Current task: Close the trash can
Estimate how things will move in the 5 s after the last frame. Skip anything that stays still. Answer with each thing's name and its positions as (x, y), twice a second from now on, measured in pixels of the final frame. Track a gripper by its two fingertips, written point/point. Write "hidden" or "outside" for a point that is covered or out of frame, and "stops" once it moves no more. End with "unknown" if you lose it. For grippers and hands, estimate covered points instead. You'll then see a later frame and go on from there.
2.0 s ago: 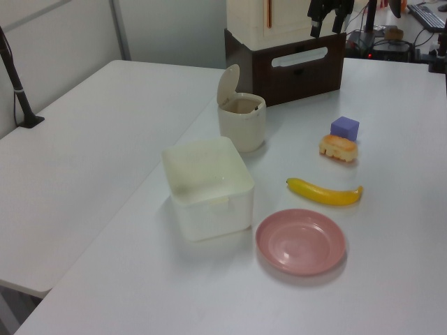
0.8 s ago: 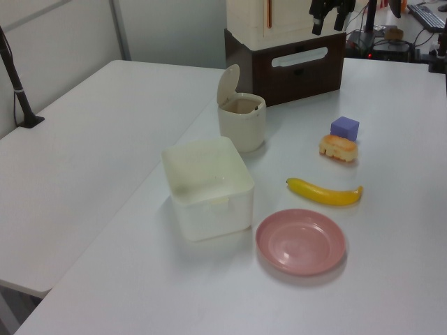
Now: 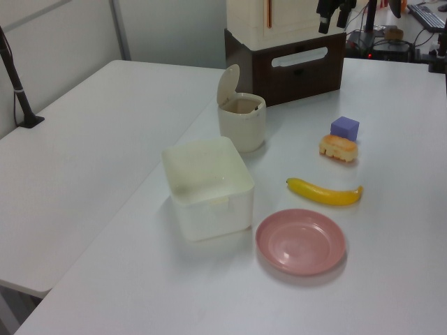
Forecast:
gripper: (340, 28)/(323, 34) (343, 28)/(326, 34) (342, 28)/(326, 35) (340, 28)/(325, 35) (301, 54)/(299, 56) (253, 62)/(252, 62) (234, 47)/(234, 47) (226, 58)/(226, 58) (225, 62)/(225, 62) (225, 68)/(225, 69) (224, 70)/(224, 70)

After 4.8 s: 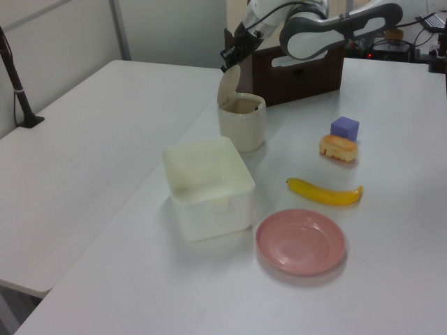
gripper: (225, 70)/(225, 71) (229, 76)/(228, 76) (234, 88)/(234, 88) (239, 98)/(239, 98) (243, 101)/(243, 101) (246, 102)/(246, 102) (247, 100)/(246, 101) (260, 72)/(260, 72) (319, 37)/(319, 37) (342, 32)/(337, 36) (348, 34)/(338, 45)

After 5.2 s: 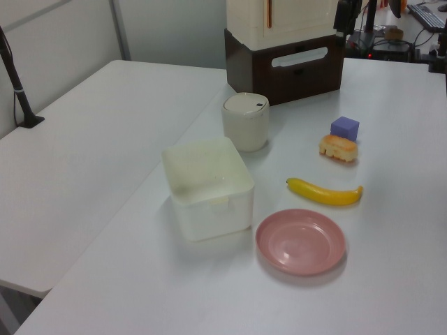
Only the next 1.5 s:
gripper: (348, 35)/(338, 46) (349, 35)/(337, 46) (350, 17)/(335, 26) (350, 19)/(335, 28)

